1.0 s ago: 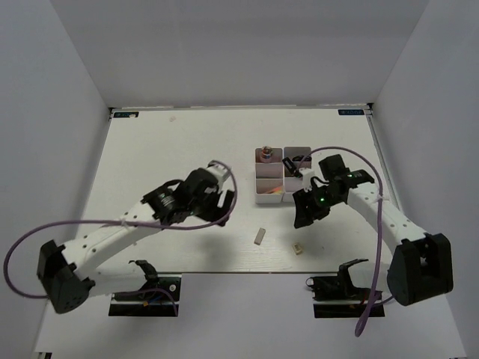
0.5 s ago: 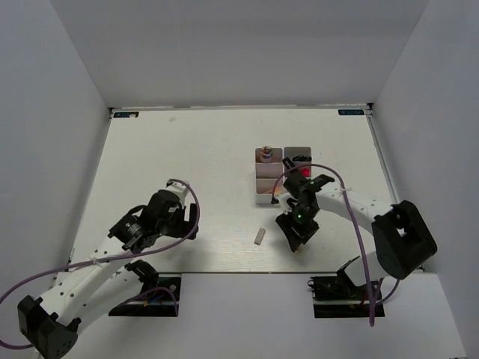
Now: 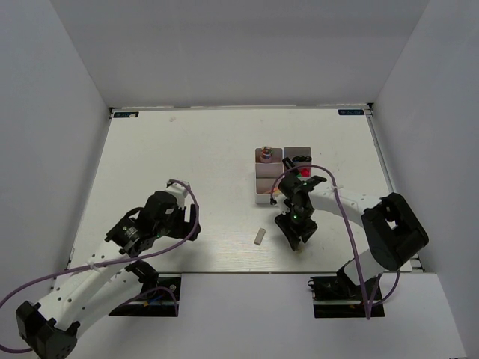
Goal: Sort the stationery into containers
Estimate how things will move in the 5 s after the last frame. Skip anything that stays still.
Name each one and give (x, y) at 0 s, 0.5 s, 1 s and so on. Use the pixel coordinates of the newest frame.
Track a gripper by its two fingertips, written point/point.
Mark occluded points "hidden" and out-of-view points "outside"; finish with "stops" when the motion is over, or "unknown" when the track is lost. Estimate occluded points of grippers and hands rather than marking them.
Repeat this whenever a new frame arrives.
small tan eraser: (298, 248) (297, 250) (295, 250) (293, 251) hidden hidden hidden hidden (302, 191) stops
robot's left gripper: (177, 223)/(199, 228) (178, 222)/(200, 228) (179, 222)/(201, 228) (182, 225)/(202, 231) (194, 228)/(211, 234) (194, 231)/(211, 236) (198, 232)/(216, 239) (214, 232)/(231, 242) (252, 224)/(266, 233) (254, 228)/(268, 236) (261, 230)/(264, 232)
robot's right gripper: (293, 249)/(302, 242) (290, 252)/(298, 246) (292, 252)/(295, 249) (288, 241)/(291, 237) (300, 195)/(302, 192) (296, 185)/(298, 182) (295, 182)/(298, 179) (297, 183)/(299, 181) (313, 181)/(322, 176) (328, 179)/(335, 177) (323, 179)/(345, 175)

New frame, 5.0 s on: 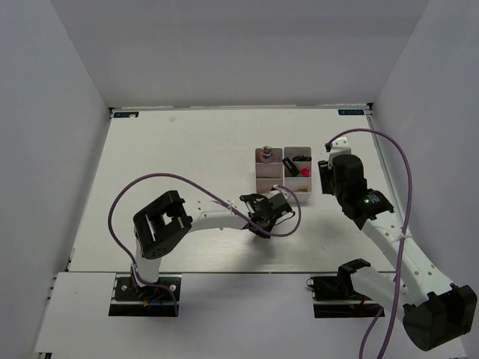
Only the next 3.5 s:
long grey eraser: hidden hidden (301, 184) (299, 186) (296, 187) (292, 188) stops
robot's left gripper: (260, 230)/(263, 232) (287, 192)/(291, 194) (306, 174)/(308, 176) (306, 178)/(308, 179) (300, 180)/(302, 182) (297, 179)/(304, 186) (294, 181)/(299, 185) (201, 188)/(223, 201)
robot's right gripper: (326, 178)/(342, 175) (333, 180)/(339, 178) (332, 179)/(340, 177) (331, 179)/(340, 178) (330, 180)/(341, 178) (330, 180)/(341, 178) (330, 179)/(341, 177) (311, 193)/(335, 186)

